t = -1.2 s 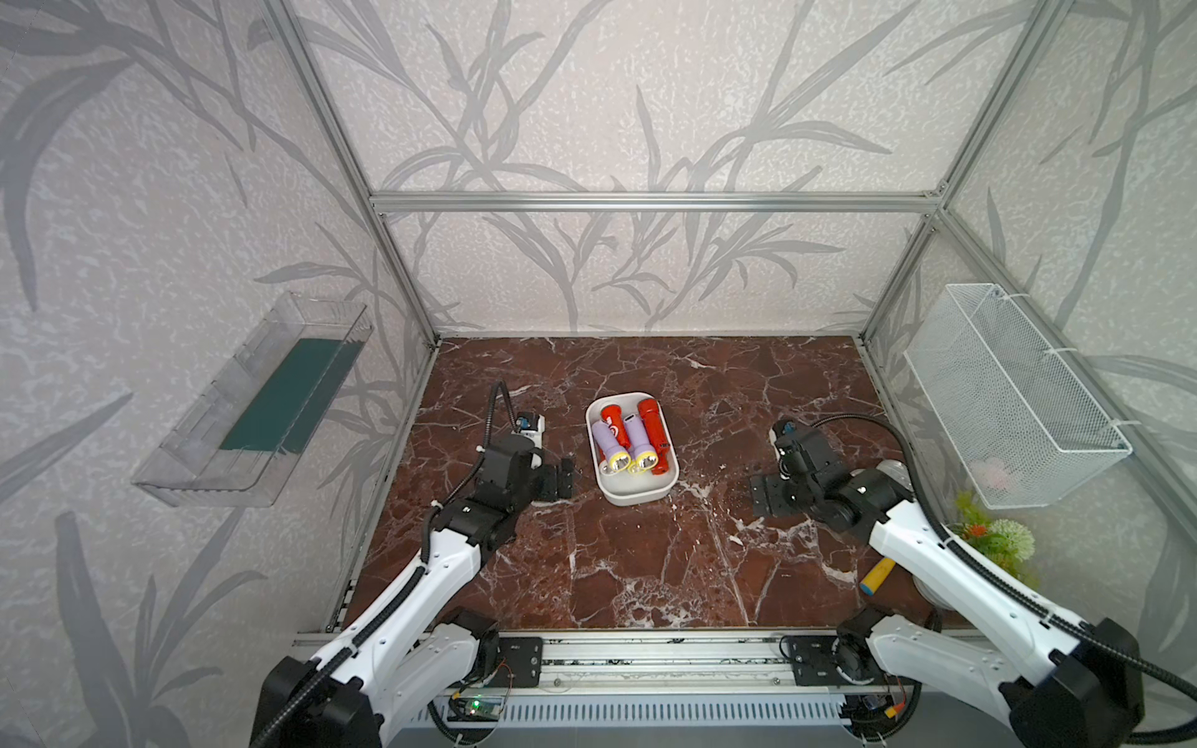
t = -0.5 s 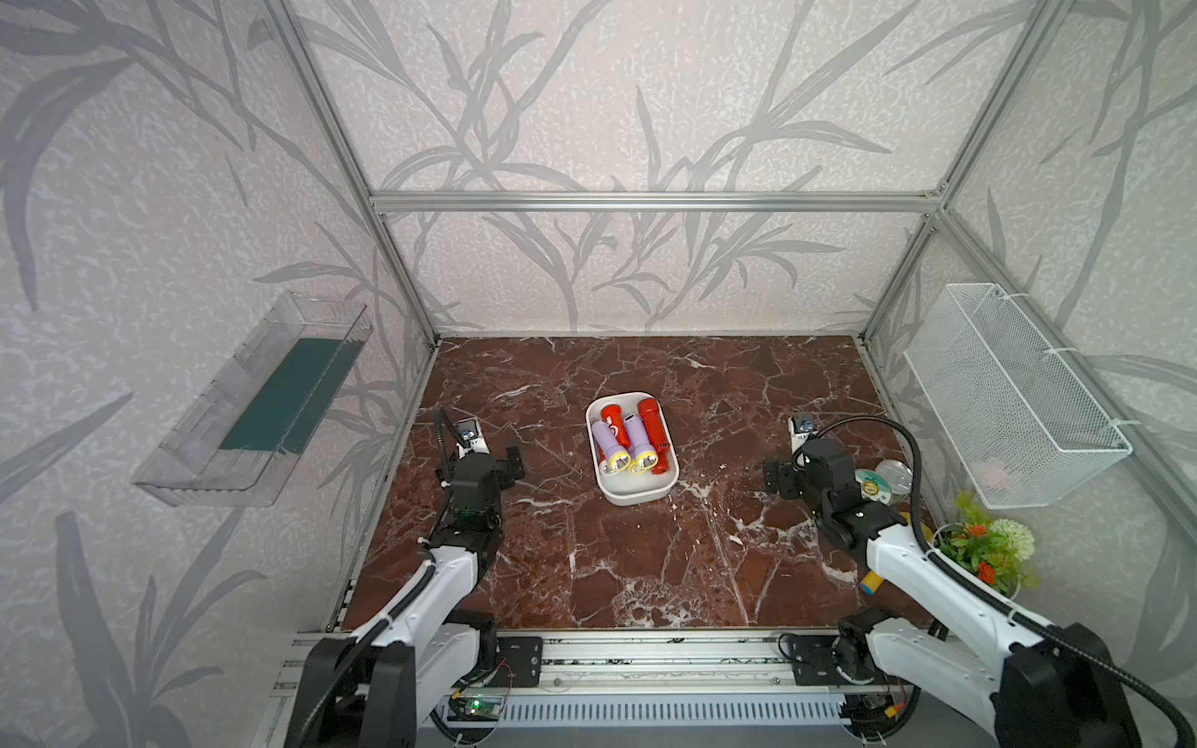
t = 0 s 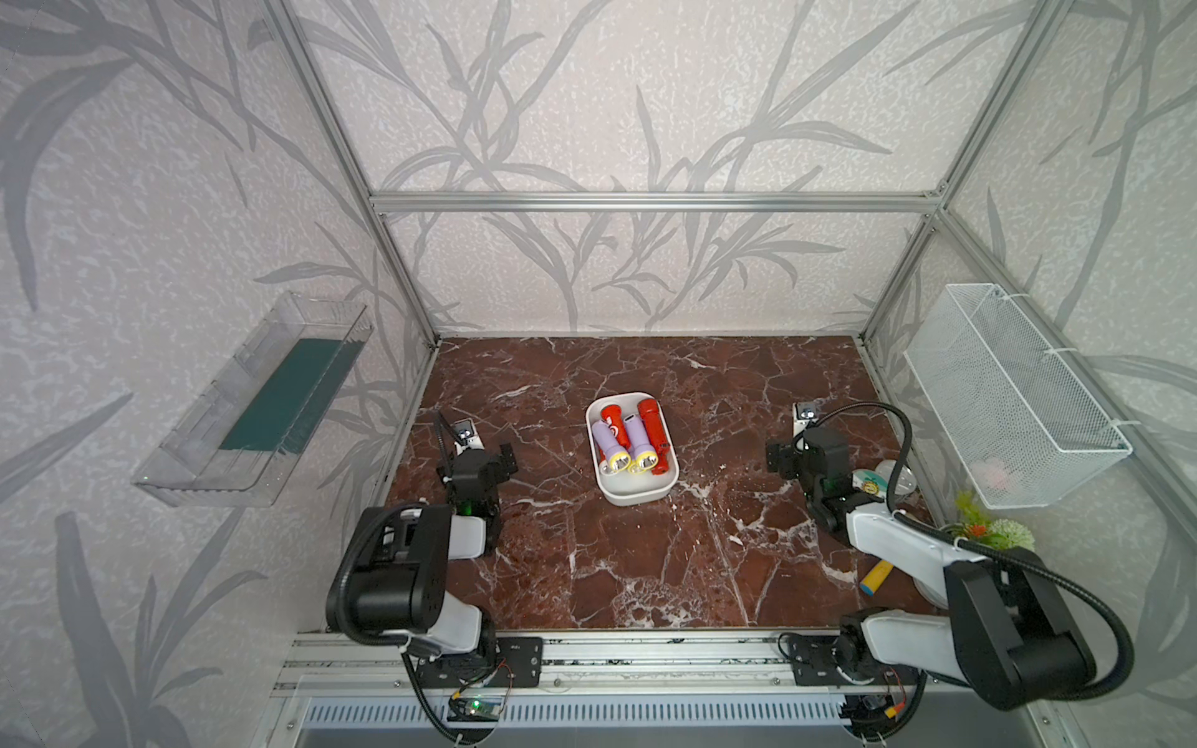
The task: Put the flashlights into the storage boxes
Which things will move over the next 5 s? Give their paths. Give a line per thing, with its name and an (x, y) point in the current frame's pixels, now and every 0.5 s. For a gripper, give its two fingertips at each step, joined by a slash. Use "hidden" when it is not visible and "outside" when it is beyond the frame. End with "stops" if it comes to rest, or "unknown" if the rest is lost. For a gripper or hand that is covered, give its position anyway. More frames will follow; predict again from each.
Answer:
robot's right gripper: (777, 438)/(825, 436) (769, 440)/(813, 436) (765, 440)/(807, 434) stops

